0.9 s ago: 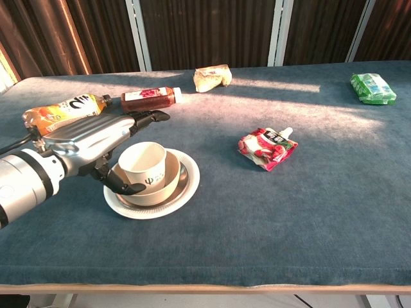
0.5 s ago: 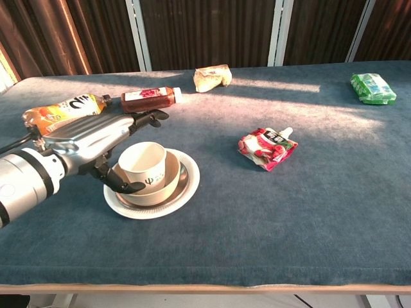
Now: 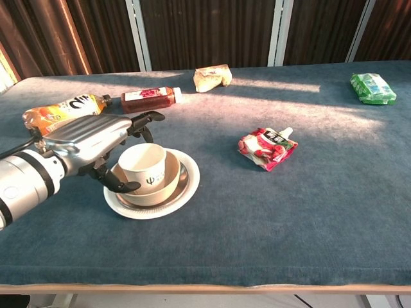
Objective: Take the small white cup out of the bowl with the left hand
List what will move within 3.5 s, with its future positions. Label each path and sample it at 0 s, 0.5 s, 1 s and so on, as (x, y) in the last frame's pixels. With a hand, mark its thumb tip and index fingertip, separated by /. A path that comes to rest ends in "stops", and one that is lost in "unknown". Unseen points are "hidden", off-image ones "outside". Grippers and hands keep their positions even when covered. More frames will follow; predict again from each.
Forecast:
small white paper cup: (144, 169) (141, 173) (137, 148) (87, 129) (73, 157) stops
left robot hand: (141, 185)/(165, 117) (140, 184)/(163, 119) (136, 155)/(157, 84) (87, 136)/(105, 68) (74, 164)/(91, 107) (75, 170)/(92, 110) (30, 171)/(54, 107) outside

